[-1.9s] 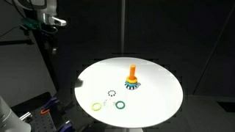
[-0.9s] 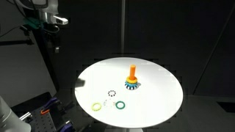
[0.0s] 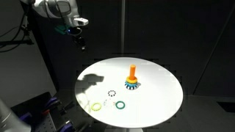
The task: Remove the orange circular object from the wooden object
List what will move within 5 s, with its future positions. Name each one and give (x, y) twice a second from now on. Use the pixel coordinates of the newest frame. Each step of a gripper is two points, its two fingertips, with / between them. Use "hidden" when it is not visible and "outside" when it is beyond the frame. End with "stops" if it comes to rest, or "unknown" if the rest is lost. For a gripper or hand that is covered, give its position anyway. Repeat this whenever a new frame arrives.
gripper: (83, 52)/(79, 49) (95, 55)/(91, 52) (104, 58)/(100, 55) (112, 60)/(108, 56) (115, 61)/(111, 56) (115, 62)/(111, 56) (116, 63)/(111, 58) (120, 68)/(116, 62) (125, 73)/(121, 67) (128, 77)/(123, 70) (131, 79)/(126, 73)

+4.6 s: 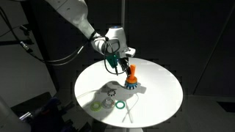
orange ring: (132, 80) (132, 80) (132, 80) (132, 80) (132, 80) (132, 79) (133, 79) (132, 79) (132, 76) (132, 74) (132, 76)
gripper: (129, 77)/(124, 71) (131, 80)/(127, 73) (131, 82)/(127, 75) (132, 82)/(127, 76) (132, 82)/(127, 76) (133, 82)/(128, 77) (133, 81)/(130, 77) (133, 81)/(130, 77) (132, 80)/(129, 76) (133, 73)/(130, 70) (134, 68)/(130, 64)

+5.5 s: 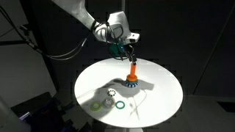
gripper: (135, 65)/(131, 61) (133, 66)/(128, 61) (131, 70)/(127, 65) (131, 75)/(127, 69) (130, 78)/(126, 72) (131, 78)/(127, 72) (131, 79)/(127, 73) (131, 80)/(128, 74) (132, 81)/(129, 75) (133, 80)/(130, 76) (134, 80)/(132, 76)

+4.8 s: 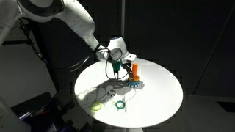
orange ring: (134, 78) (135, 77) (134, 75) (133, 73) (132, 73) (133, 72) (133, 71) (134, 70) stops
orange peg with striped base: (134, 77) (135, 76) (134, 74) (133, 73) (132, 73) (133, 73) (133, 72) stops
blue ring: (133, 82) (134, 81) (133, 78) (132, 78) (131, 78) (132, 77) (133, 77) stops
gripper: (133, 80)/(131, 76) (134, 78)/(132, 75) (134, 75)/(132, 72) (134, 73)/(132, 69) (130, 74)/(128, 71) (132, 73)/(130, 70) (133, 72)/(131, 69) stops

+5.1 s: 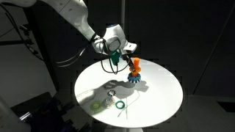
orange ring: (135, 70) (135, 69) (135, 68) (135, 66) (135, 65) (135, 63) (135, 62) (133, 62) (128, 64) (123, 66) (120, 67)
orange peg with striped base: (135, 72) (135, 71) (135, 71) (134, 74) (134, 75) (134, 75) (134, 75) (134, 76) (133, 77) (131, 78) (131, 79)
blue ring: (134, 77) (134, 76) (134, 76) (133, 78) (133, 80) (133, 79) (133, 79) (134, 80) (133, 81) stops
gripper: (134, 72)/(132, 68) (134, 71)/(132, 68) (134, 69)/(132, 66) (134, 68)/(132, 65) (134, 67)/(132, 64) (134, 65)/(132, 62) (135, 65)/(132, 61) (133, 65)/(131, 61) (127, 66)/(124, 63) (122, 69)/(120, 66) (119, 70)/(116, 67)

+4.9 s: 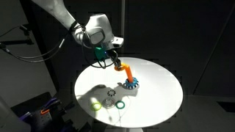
orange ring: (120, 67) (119, 67) (117, 68) (112, 74) (108, 82) (106, 88) (104, 94) (102, 96) stops
gripper: (119, 70)/(117, 67) (118, 70)/(115, 67) (116, 71)/(113, 68) (111, 76)/(108, 74) (107, 84)/(104, 81) (105, 91)/(101, 87) (105, 93)/(100, 89) (105, 93)/(99, 87) (107, 90)/(101, 84) (110, 84)/(104, 78) (108, 75)/(102, 70)

